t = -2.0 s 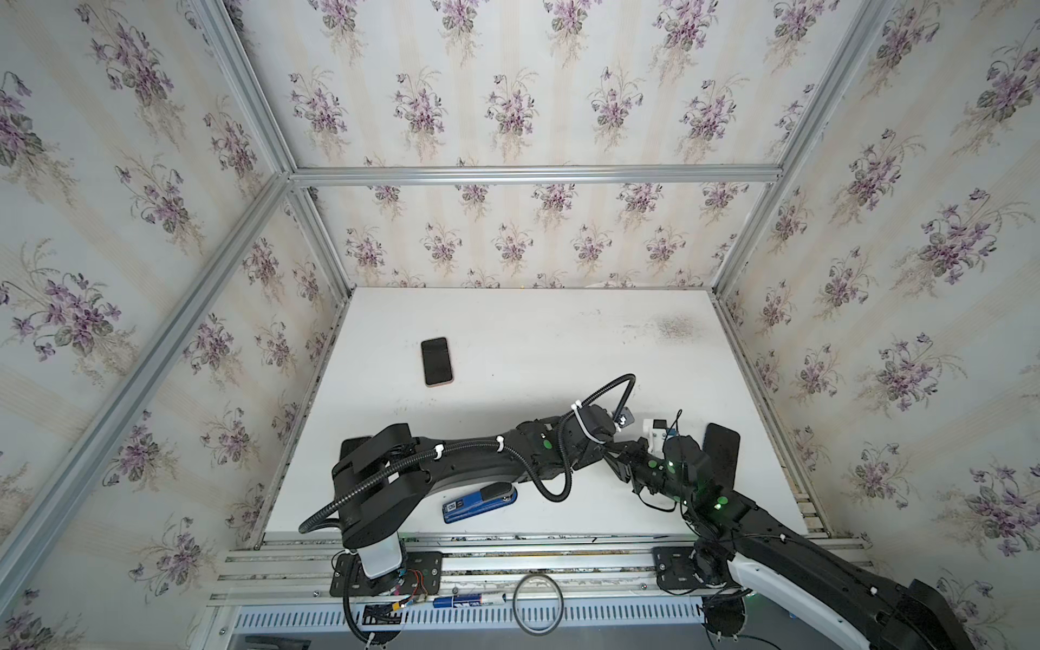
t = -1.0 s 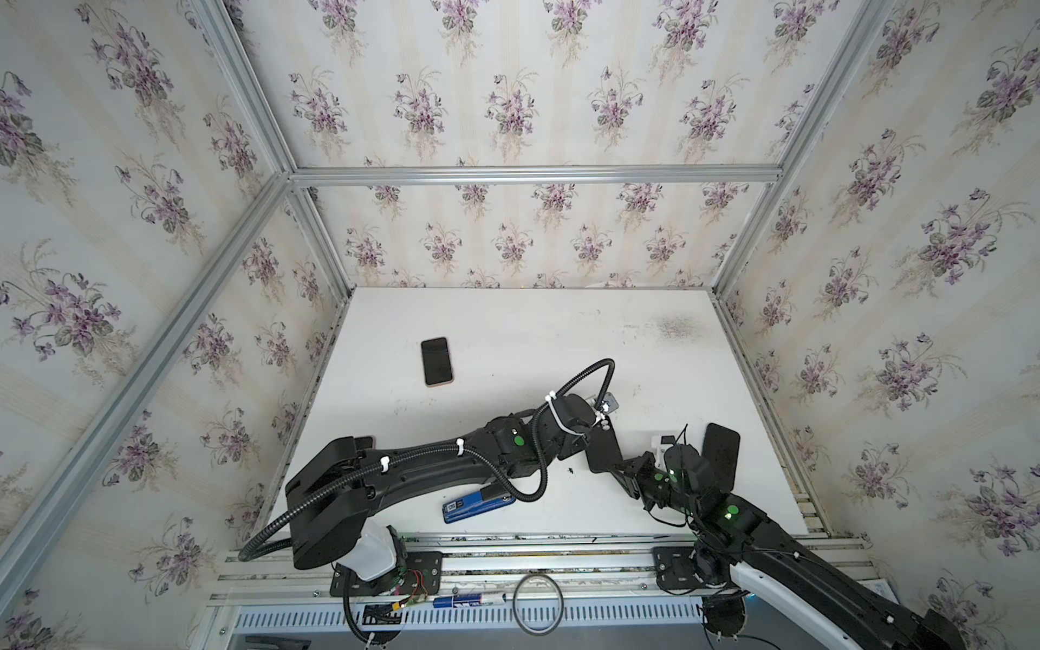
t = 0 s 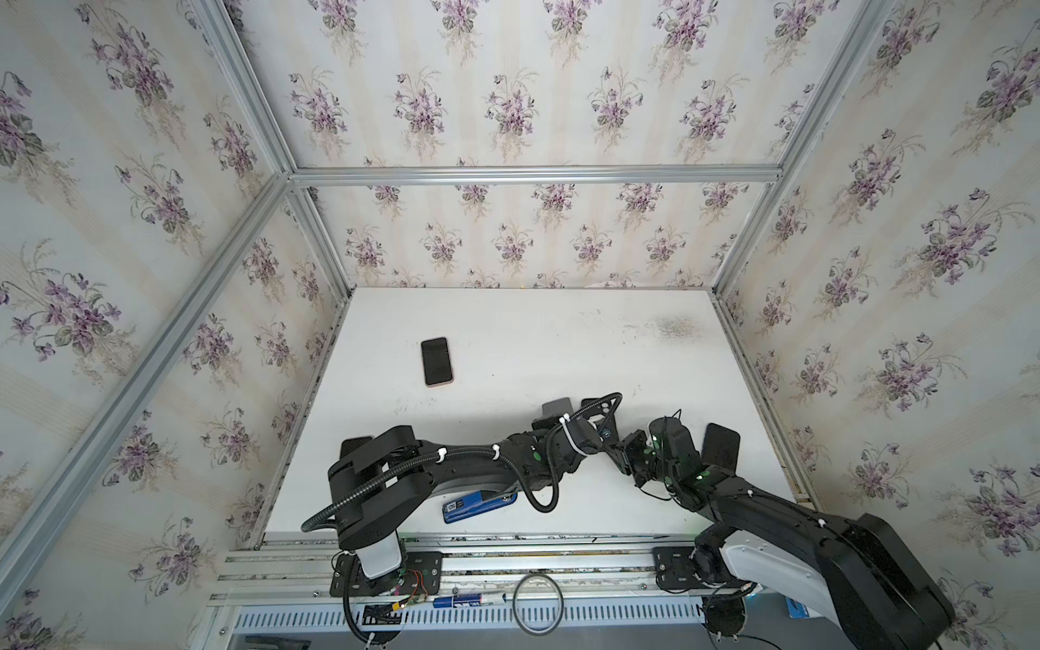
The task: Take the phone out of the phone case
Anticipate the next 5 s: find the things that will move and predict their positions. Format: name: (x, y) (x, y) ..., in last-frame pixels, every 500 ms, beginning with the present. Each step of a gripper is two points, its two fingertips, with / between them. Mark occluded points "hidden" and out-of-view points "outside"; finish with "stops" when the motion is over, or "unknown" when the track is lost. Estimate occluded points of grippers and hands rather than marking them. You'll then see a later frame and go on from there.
robot's left gripper: (559, 421)/(560, 425) (555, 433)/(557, 444) (552, 418)/(561, 453) (528, 398)/(555, 435) (490, 388)/(534, 410) (445, 405)/(492, 406) (439, 412)/(486, 414) (450, 408)/(496, 414) (458, 403)/(503, 409) stops
robot's right gripper: (605, 446)/(607, 449) (594, 436)/(595, 439) (591, 434)/(594, 442) (596, 419)/(613, 448) (644, 421)/(687, 439) (660, 417)/(711, 418) (687, 437)/(736, 455) (694, 447)/(738, 474) (704, 454)/(744, 485) (695, 452)/(731, 481) (696, 455)/(727, 479)

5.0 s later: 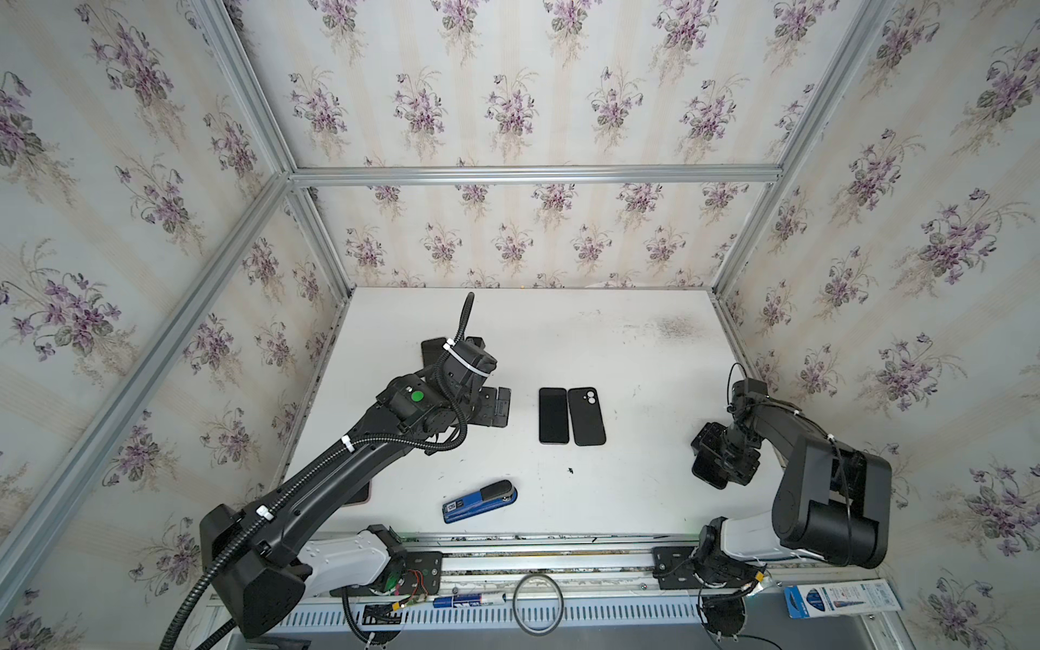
black smartphone: (715, 455) (710, 451) (697, 438) (657, 407) (614, 401) (590, 402) (585, 402) (574, 367) (559, 321) (548, 292) (540, 292)
black phone case: (715, 455) (710, 451) (697, 438) (657, 407) (614, 401) (590, 402) (585, 402) (574, 367) (559, 321) (548, 292) (540, 292)
robot's left gripper: (461, 399)/(506, 405) (467, 400)/(512, 406) (476, 399)/(520, 404) (505, 385)/(547, 388) (545, 379)/(581, 377) (564, 380)/(582, 378) (577, 385)/(578, 385) (573, 379)/(576, 378) (546, 306)/(549, 306) (528, 283)/(530, 282) (518, 287)/(520, 285)
robot's right gripper: (696, 455)/(728, 480) (697, 456)/(726, 479) (686, 441)/(713, 464) (637, 415)/(667, 424) (600, 411)/(628, 410) (577, 424)/(603, 416) (576, 422)/(602, 414) (576, 417)/(602, 407) (578, 393)/(610, 376) (566, 360)/(589, 346) (566, 327)/(570, 325)

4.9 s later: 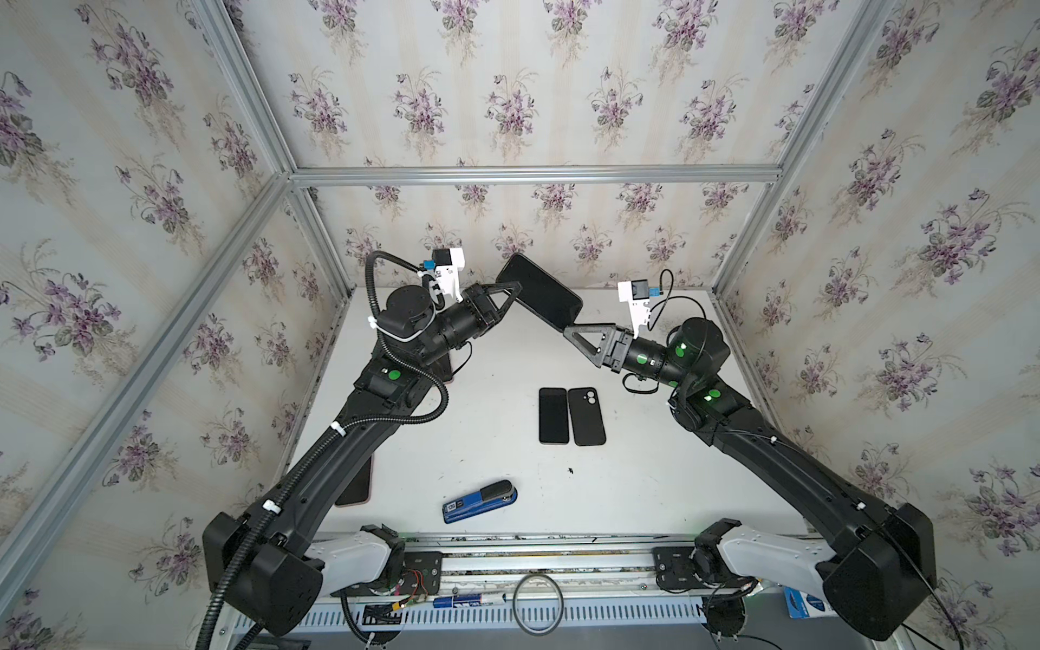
black smartphone: (540, 292) (541, 292) (543, 292) (550, 299) (555, 304) (553, 303) (537, 324) (531, 348) (538, 357) (542, 359) (546, 363)
black phone case: (540, 292) (541, 292) (543, 292) (550, 299) (555, 304) (553, 303) (537, 324) (531, 348) (538, 357) (542, 359) (546, 363)
robot's left gripper: (518, 286)/(519, 285) (518, 286)/(519, 284) (519, 287)/(521, 286) (524, 288)/(525, 287) (532, 296)/(534, 293) (534, 294)/(535, 292) (525, 305)/(528, 305) (519, 333)/(522, 336) (529, 341)/(531, 344) stops
robot's right gripper: (565, 330)/(570, 327) (564, 328)/(563, 327) (562, 327)/(561, 327) (561, 332)/(560, 332) (564, 351)/(565, 348) (578, 357)/(584, 351) (592, 356)/(610, 340) (577, 372)/(582, 354) (566, 391)/(565, 372) (560, 396)/(558, 382) (560, 396)/(559, 393)

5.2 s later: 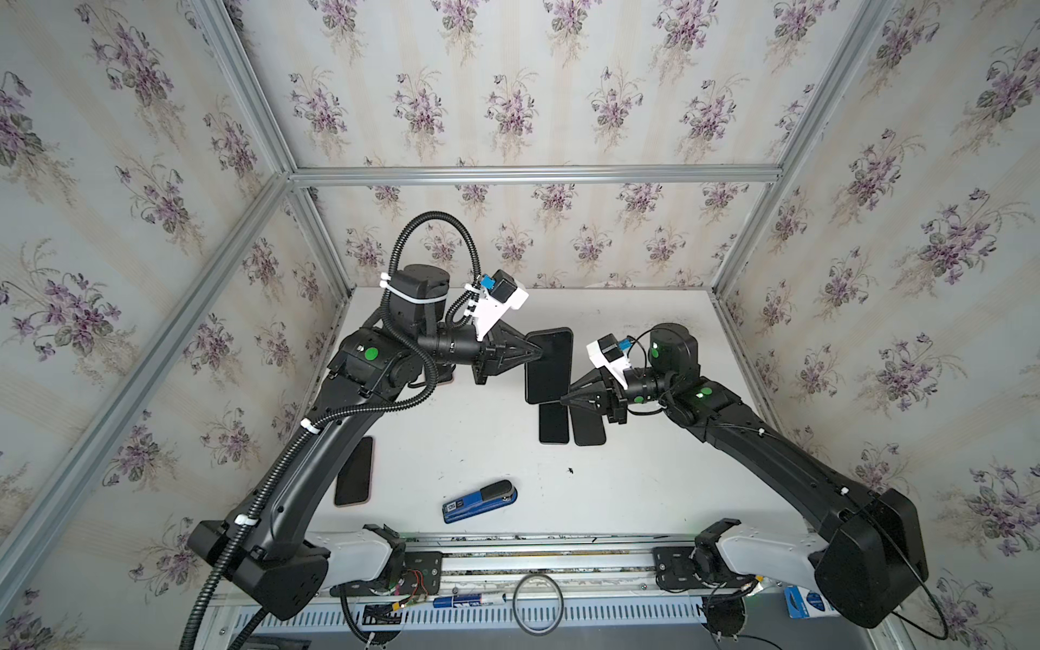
black smartphone: (548, 366) (548, 364) (548, 359) (546, 362) (539, 340) (538, 329) (541, 323) (546, 324) (550, 325) (554, 328) (560, 341)
black phone case: (548, 366) (548, 364) (548, 359) (546, 362) (539, 340) (538, 329) (541, 323) (546, 324) (550, 325) (554, 328) (560, 341)
robot's left gripper: (539, 347)/(540, 350) (543, 344)/(545, 348) (549, 338)/(551, 341) (553, 336)/(555, 339) (544, 313)/(546, 316) (523, 302)/(525, 301) (522, 300)/(522, 297) (526, 303)/(527, 301) (530, 303)/(530, 301) (534, 307)/(535, 305) (538, 317)/(538, 315)
robot's right gripper: (561, 400)/(560, 396) (554, 402)/(553, 397) (547, 395)/(546, 389) (537, 387)/(536, 381) (554, 396)/(563, 366) (593, 375)/(608, 362) (586, 372)/(586, 368) (582, 365)/(580, 362) stops

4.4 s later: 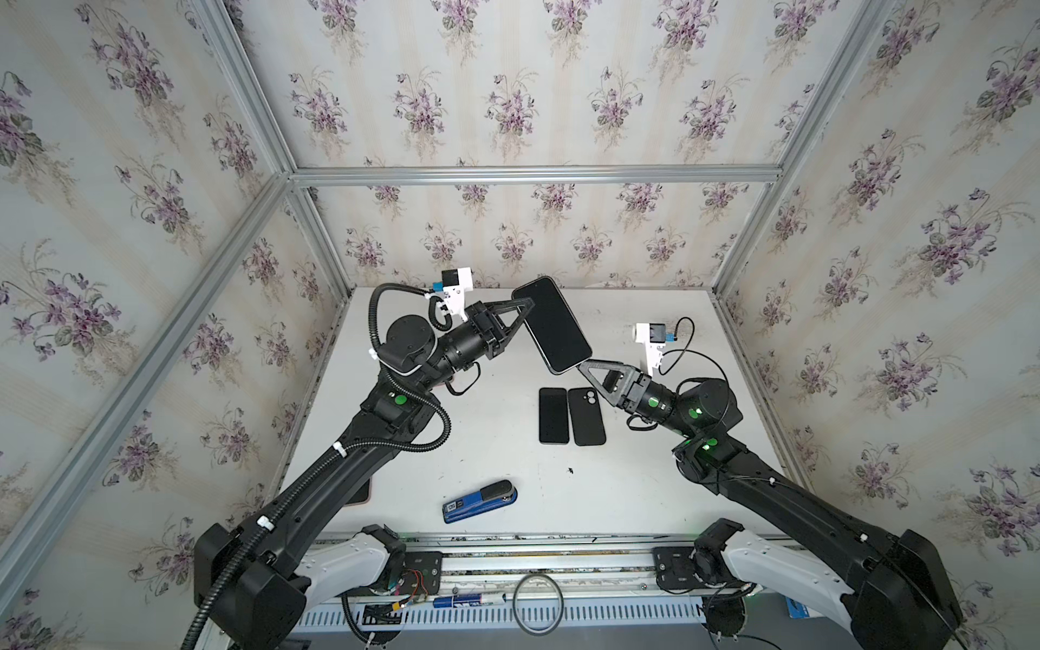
black smartphone: (552, 325) (559, 338) (565, 351) (570, 372) (595, 387) (597, 389) (598, 391) hidden hidden hidden hidden
black phone case: (552, 325) (559, 338) (565, 351) (570, 372) (595, 387) (597, 389) (598, 391) hidden hidden hidden hidden
robot's left gripper: (533, 305)/(533, 303) (536, 315)/(537, 313) (548, 328)/(549, 325) (548, 346)/(560, 329) (542, 363)/(563, 344) (557, 342)/(594, 355) (581, 374)/(612, 412) (587, 383)/(614, 420) (589, 383)/(612, 413) (592, 386)/(608, 406) (603, 398)/(605, 401)
robot's right gripper: (581, 364)/(577, 361) (578, 360)/(575, 359) (585, 372)/(584, 372) (590, 385)/(590, 386) (606, 392)/(606, 394) (614, 393)/(614, 395) stops

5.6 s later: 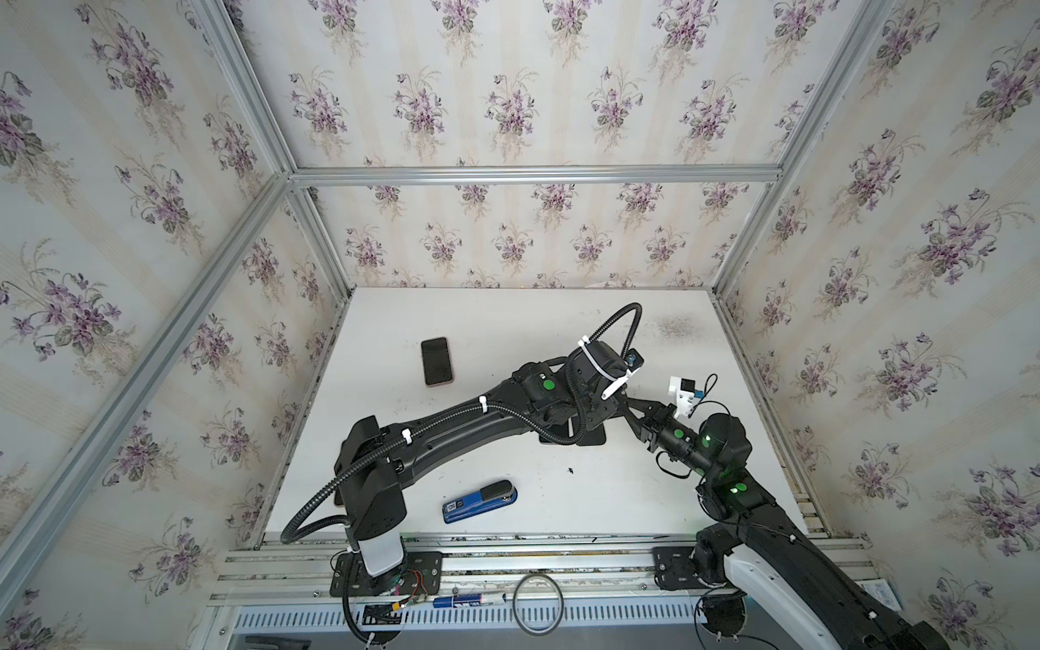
black smartphone: hidden hidden hidden (584, 381) (564, 361) (556, 357) (552, 356) (552, 356) (551, 356) hidden hidden
black phone case: hidden hidden hidden (592, 382) (585, 359) (579, 357) stops
robot's left gripper: (601, 392)/(603, 395) (577, 373)/(580, 376) (551, 362)/(553, 364) (549, 353)/(551, 356) (555, 348)/(556, 351) (556, 350)/(557, 352) (556, 349)/(559, 360) (554, 342)/(562, 367) (551, 330)/(565, 363) (534, 312)/(560, 343) (512, 322)/(545, 349)
robot's right gripper: (619, 399)/(619, 401) (617, 407)/(617, 409) (619, 413)/(619, 415) (608, 388)/(609, 391) (592, 361)/(593, 363) (587, 359)/(588, 362) (585, 361)/(586, 364) (584, 361)/(587, 367) (582, 353)/(589, 371) (586, 360)/(595, 375) (583, 362)/(593, 368)

